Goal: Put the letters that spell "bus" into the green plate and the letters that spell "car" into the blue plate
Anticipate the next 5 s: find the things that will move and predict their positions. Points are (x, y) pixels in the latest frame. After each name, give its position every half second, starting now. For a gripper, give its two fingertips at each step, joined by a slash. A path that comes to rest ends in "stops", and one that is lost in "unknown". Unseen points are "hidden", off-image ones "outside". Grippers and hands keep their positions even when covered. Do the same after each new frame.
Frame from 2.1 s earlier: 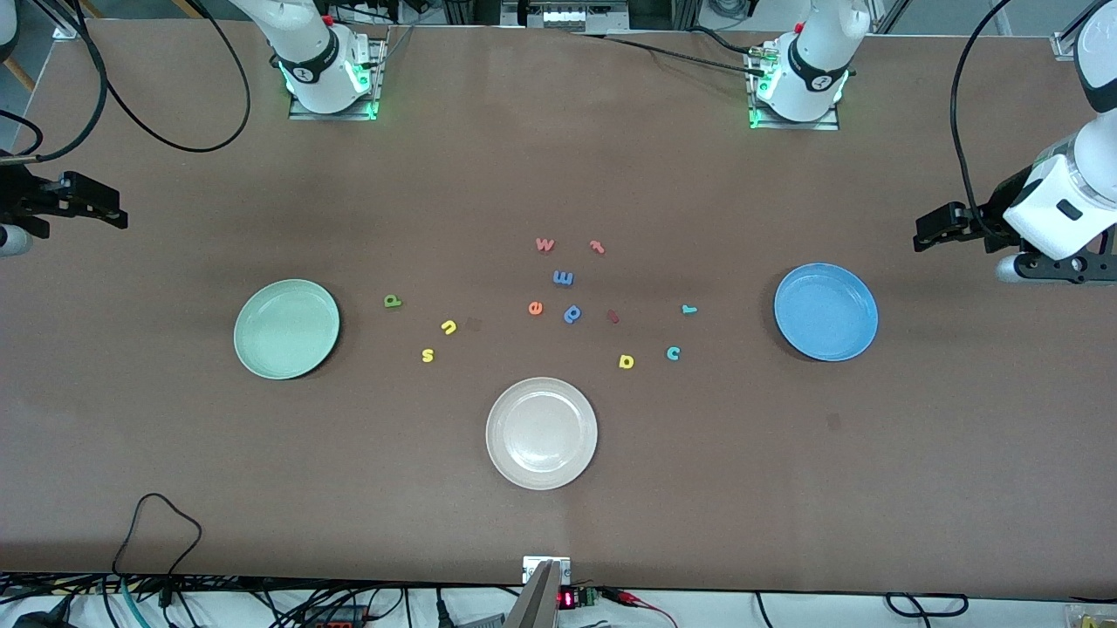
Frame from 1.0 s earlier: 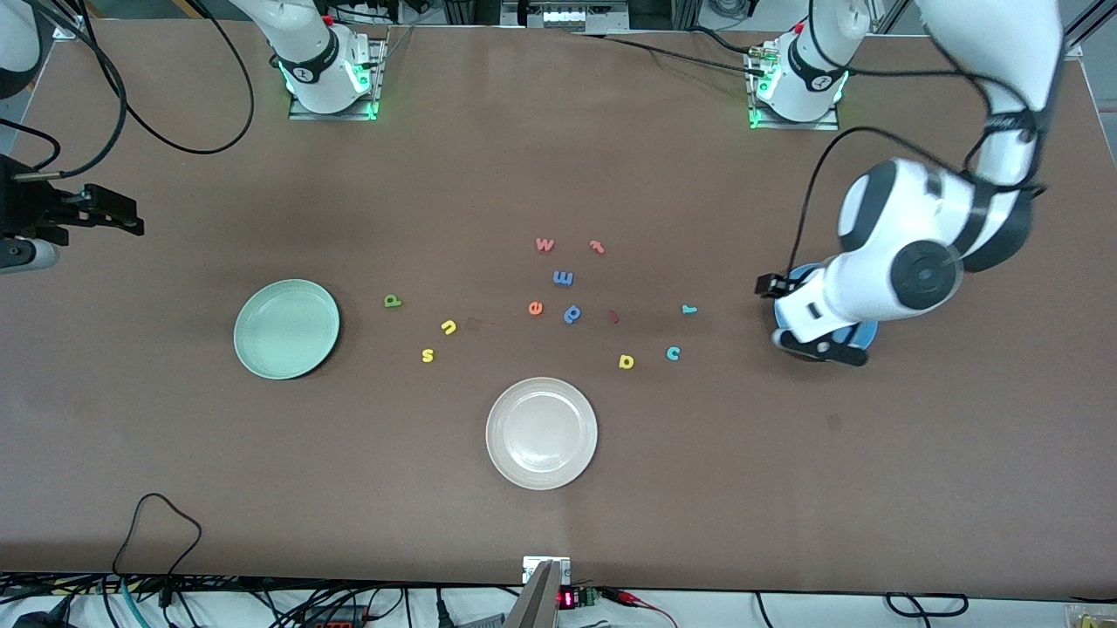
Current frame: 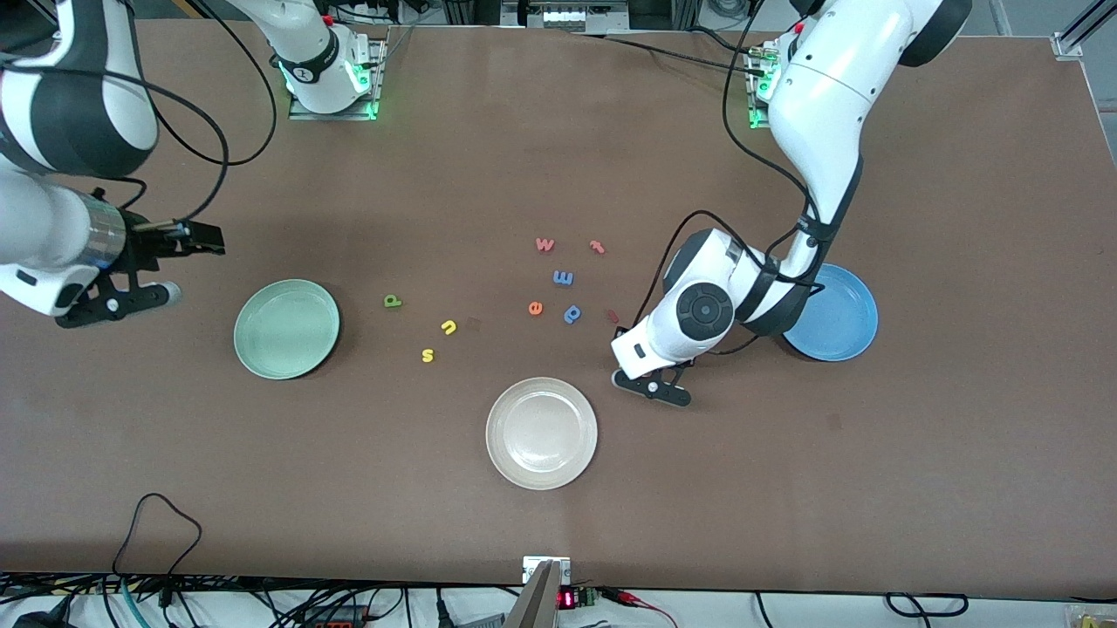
robot's left gripper: (627, 351)/(657, 360) (617, 358)/(643, 364) (614, 360)/(637, 365) (617, 361)/(634, 365) (618, 364)/(631, 367) (661, 372)/(675, 375) (763, 350)/(777, 352) (824, 319)/(838, 320) (816, 308)/(837, 310) (812, 324)/(849, 329) (694, 341)/(720, 348)
robot's right gripper: (159, 264)/(219, 249) (226, 286)/(283, 277) (297, 296)/(349, 294) (373, 305)/(419, 311) (400, 343)/(444, 349) (407, 355)/(433, 357) (412, 353)/(436, 353) (419, 350)/(442, 350) (421, 352)/(439, 352) (424, 354)/(435, 354) (390, 356)/(401, 356)

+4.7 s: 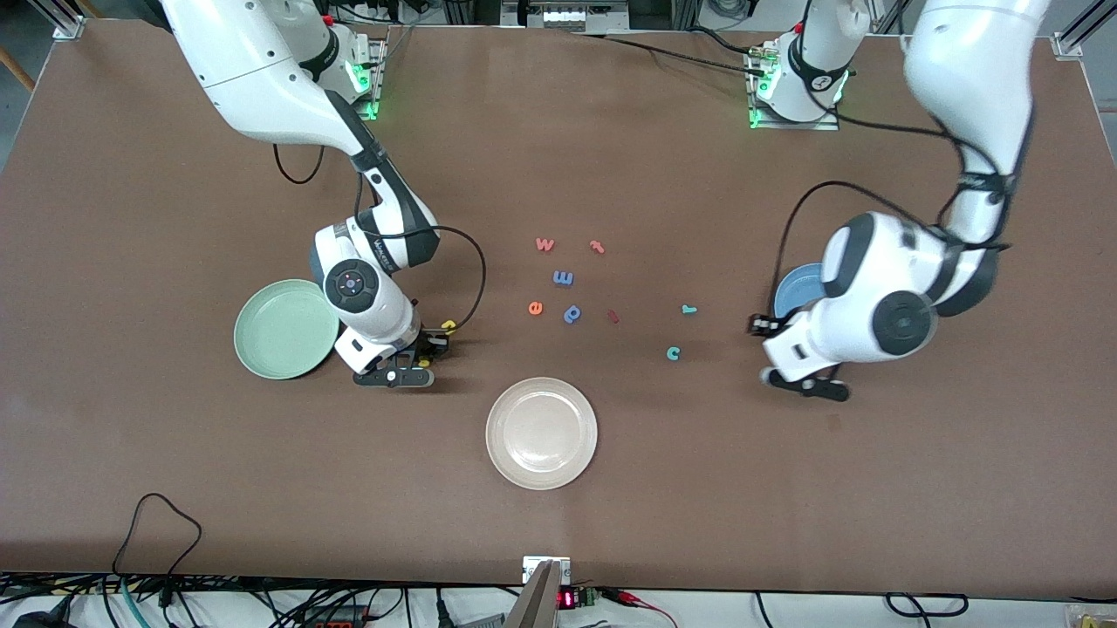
yellow letter s: (424, 359) hidden hidden (304, 328) hidden (304, 328) stops
robot's left gripper: (753, 331)/(784, 337) (668, 347)/(693, 353) (666, 353)/(689, 359) (656, 347)/(677, 352) (662, 350)/(681, 355) (667, 353)/(679, 356) (757, 355)/(770, 357) (819, 322)/(831, 323) (802, 309)/(820, 311) (780, 311)/(812, 316) (722, 307)/(744, 310)
robot's right gripper: (418, 358)/(429, 357) (341, 337)/(353, 336) (280, 317)/(291, 316) (272, 325)/(309, 321) (333, 313)/(375, 308) (359, 305)/(391, 303) (371, 305)/(401, 303) (375, 307)/(404, 305) (382, 305)/(409, 303) stops

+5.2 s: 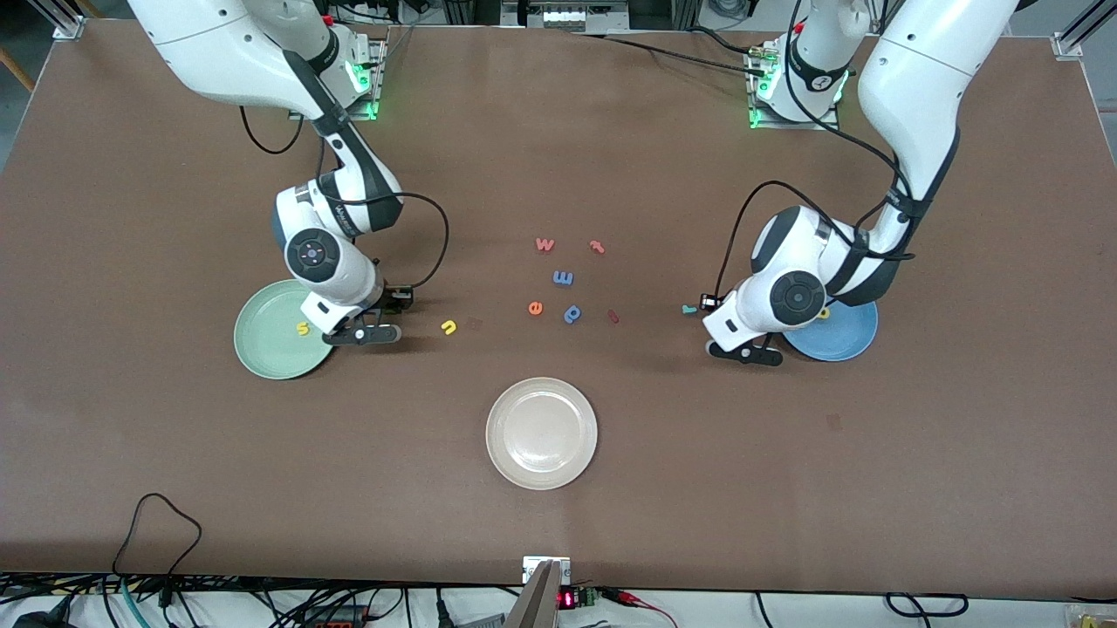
robot's left gripper: (712, 307)/(734, 310) (679, 301)/(700, 306) (676, 306)/(697, 311) (678, 307)/(697, 311) (682, 308)/(696, 311) (682, 308)/(696, 311) (702, 325)/(717, 328) (808, 325)/(823, 326) (828, 316)/(844, 317) (835, 313)/(861, 314) (827, 330)/(874, 337)
robot's right gripper: (380, 310)/(397, 309) (288, 319)/(307, 317) (262, 322)/(282, 320) (273, 326)/(322, 320) (350, 323)/(390, 322) (396, 324)/(427, 327) (418, 324)/(449, 325) (432, 322)/(461, 322) (435, 325)/(464, 324) (440, 325)/(462, 325) (444, 325)/(459, 325)

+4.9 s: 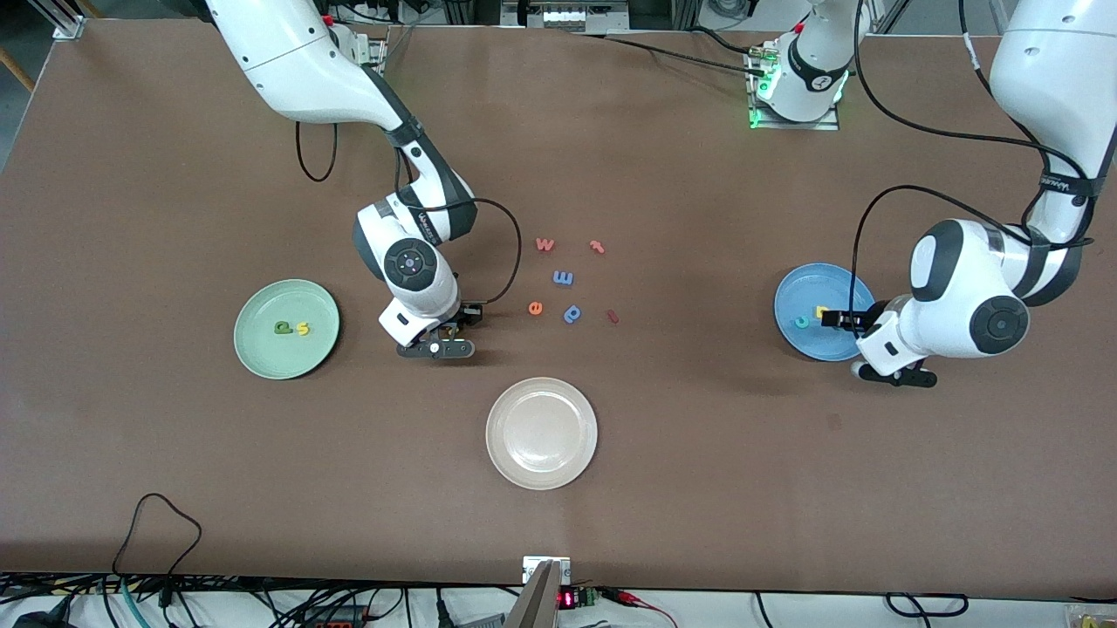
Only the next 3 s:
yellow letter u: (449, 326) hidden hidden hidden hidden hidden (298, 340)
robot's left gripper: (826, 321)/(868, 326) (865, 353)/(922, 361) (913, 351)/(976, 352) (947, 309)/(1015, 306) (929, 262)/(993, 260) (924, 252)/(988, 250) (920, 242)/(984, 242)
robot's right gripper: (443, 325)/(460, 325) (441, 328)/(456, 328) (372, 339)/(388, 338) (291, 336)/(306, 335) (274, 335)/(301, 333) (231, 338)/(283, 335) (148, 295)/(213, 293)

